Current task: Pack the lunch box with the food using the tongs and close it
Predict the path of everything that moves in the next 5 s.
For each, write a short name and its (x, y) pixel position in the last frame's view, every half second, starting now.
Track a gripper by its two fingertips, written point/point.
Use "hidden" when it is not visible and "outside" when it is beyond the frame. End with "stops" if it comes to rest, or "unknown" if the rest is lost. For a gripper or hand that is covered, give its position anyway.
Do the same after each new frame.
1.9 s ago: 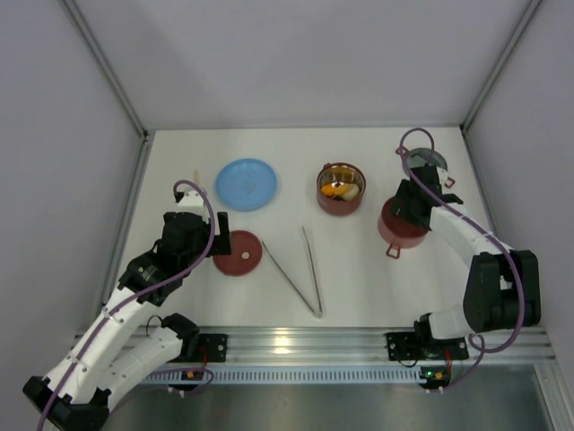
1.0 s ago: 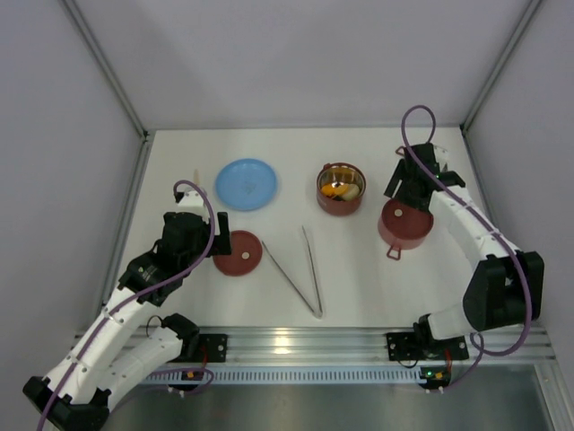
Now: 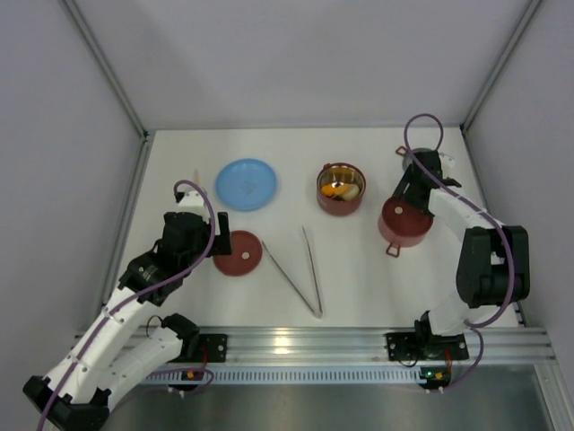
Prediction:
round dark red lid: (238, 252) (238, 252) (238, 252) (238, 252) (238, 252) (236, 252) (232, 252) (233, 254) (243, 227) (315, 165) (336, 170)
robot's left gripper: (195, 233)/(229, 234) (195, 233)/(229, 234) (188, 234)/(223, 232) (164, 234)/(198, 224) (170, 235)/(203, 225) (171, 234)/(204, 224) (172, 234)/(205, 224) (174, 233)/(206, 224) (171, 217)/(205, 207) (173, 217)/(207, 207) (177, 218)/(210, 209)
robot's right gripper: (402, 200)/(423, 211) (398, 209)/(419, 221) (333, 195)/(356, 197) (263, 256)/(281, 252) (248, 264)/(264, 260) (250, 260)/(265, 258) (251, 251)/(258, 249) (258, 248)/(258, 248) (268, 222)/(268, 222) (340, 165)/(340, 165) (366, 175)/(367, 175)

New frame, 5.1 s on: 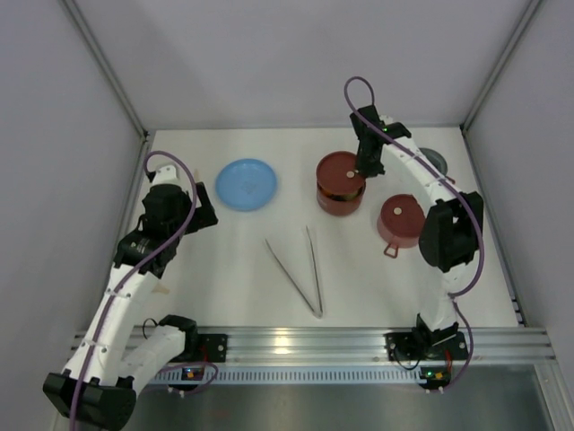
round dark red lid: (341, 173) (341, 178) (341, 181) (341, 181) (341, 181) (341, 181) (341, 181) (341, 181) (339, 181) (324, 179) (319, 179)
red steel-lined food container: (341, 189) (341, 189) (341, 189) (341, 189) (341, 189) (341, 189) (341, 189) (341, 189) (339, 189) (325, 187) (320, 187)
robot's right gripper: (367, 175)/(367, 175) (366, 185)/(366, 185) (361, 185)/(372, 186) (359, 170)/(372, 172) (331, 159)/(351, 160) (327, 180)/(347, 180) (328, 179)/(349, 179) (330, 175)/(352, 175) (322, 178)/(343, 177) (302, 179)/(323, 174) (299, 179)/(320, 174)

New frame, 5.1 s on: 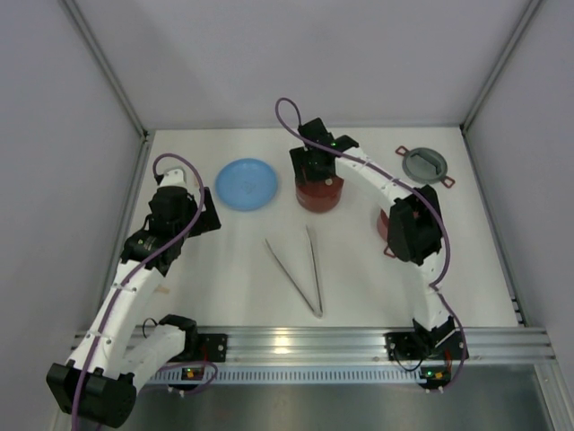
round dark red lid: (319, 180) (321, 181) (321, 181) (322, 174) (324, 170) (314, 165) stops
red steel-lined food container: (319, 187) (321, 188) (321, 189) (322, 182) (324, 178) (314, 173) stops
lidded red container with side latches: (404, 222) (404, 222) (404, 222) (404, 222) (404, 222) (404, 222) (404, 222) (404, 222) (404, 222) (385, 220) (339, 224)
robot's left gripper: (182, 222)/(215, 214) (183, 223)/(215, 216) (184, 223)/(216, 216) (184, 223)/(216, 216) (184, 223)/(216, 216) (184, 223)/(217, 216) (187, 223)/(219, 216) (192, 223)/(224, 218) (195, 223)/(226, 218) (195, 222)/(226, 217) (208, 225)/(238, 221)
robot's right gripper: (302, 183)/(324, 178) (325, 198)/(350, 197) (326, 211)/(349, 210) (335, 202)/(358, 204) (351, 186)/(373, 192) (344, 175)/(364, 181) (353, 173)/(374, 180) (408, 204)/(430, 218) (417, 229)/(436, 242) (404, 230)/(406, 231) (360, 232)/(363, 233)

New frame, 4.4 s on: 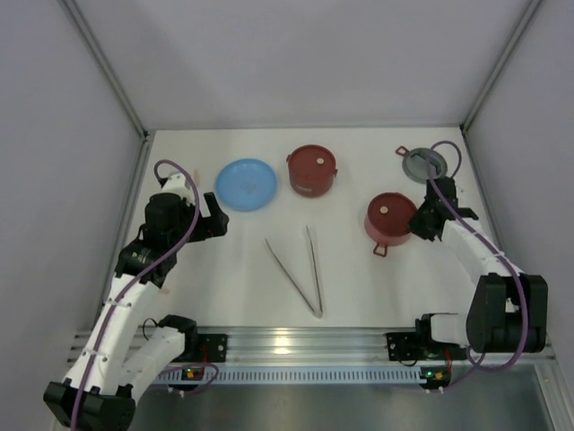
lidded red container with side latches: (391, 220) (345, 223) (306, 226) (287, 227) (287, 229) (287, 229) (287, 229) (287, 229) (287, 229) (286, 228) (290, 232)
metal tongs: (301, 273) (297, 275) (291, 280) (283, 285) stops
robot's left gripper: (195, 222)/(226, 217) (205, 224)/(235, 220) (223, 227)/(251, 224) (234, 223)/(262, 220) (239, 218)/(268, 214) (247, 211)/(275, 208) stops
robot's right gripper: (410, 230)/(412, 231) (363, 235)/(365, 236) (322, 212)/(325, 212) (306, 220)/(314, 217) (310, 211)/(324, 211) (304, 241)/(318, 247) (295, 240)/(307, 250) (298, 240)/(306, 249) (302, 235)/(308, 242) (301, 235)/(306, 242) (305, 238)/(309, 243)

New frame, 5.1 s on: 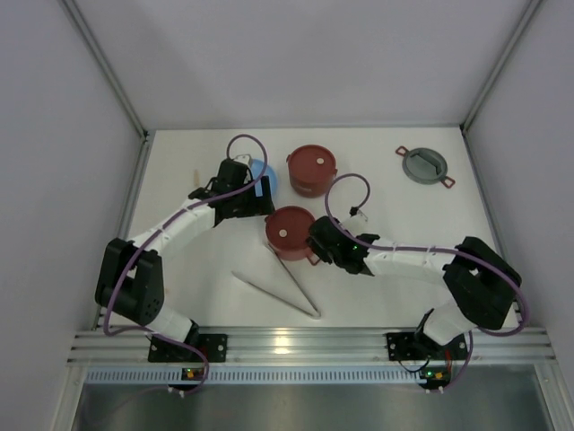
lidded red container with side latches: (291, 233) (307, 230) (308, 232) (305, 230) (304, 230) (301, 229) (305, 231) (310, 229) (311, 224) (310, 199) (310, 173)
robot's left gripper: (245, 212)/(273, 209) (244, 210)/(272, 207) (244, 210)/(272, 207) (244, 210)/(272, 207) (245, 210)/(273, 207) (246, 211)/(274, 208) (243, 211)/(271, 207) (243, 211)/(272, 208) (254, 214)/(281, 210) (255, 201)/(281, 197) (250, 190)/(278, 186)
robot's right gripper: (310, 239)/(314, 243) (329, 227)/(335, 230) (332, 229)/(336, 231) (326, 228)/(335, 231) (323, 232)/(331, 237) (321, 231)/(325, 234) (327, 231)/(331, 234) (332, 224)/(336, 226) (333, 223)/(337, 225) (331, 205)/(336, 207) (334, 168)/(338, 170)

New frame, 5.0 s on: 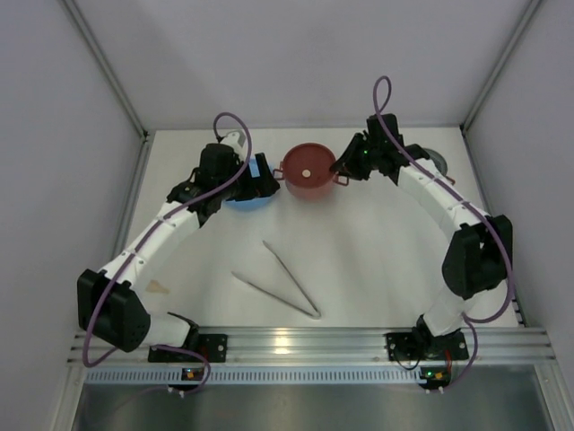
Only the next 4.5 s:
lidded red container with side latches: (309, 171) (302, 158) (308, 155) (311, 155) stops
robot's left gripper: (250, 189)/(278, 185) (246, 191)/(275, 188) (246, 191)/(275, 188) (246, 191)/(275, 188) (246, 191)/(275, 188) (247, 190)/(275, 187) (249, 187)/(277, 183) (258, 168)/(285, 160) (256, 137)/(280, 124) (270, 130)/(290, 117)
robot's right gripper: (333, 168)/(337, 171) (324, 156)/(328, 159) (331, 155)/(335, 158) (333, 155)/(337, 159) (334, 156)/(338, 159) (335, 156)/(339, 160) (332, 155)/(339, 161) (328, 153)/(340, 162) (336, 131)/(353, 141) (346, 124)/(360, 135)

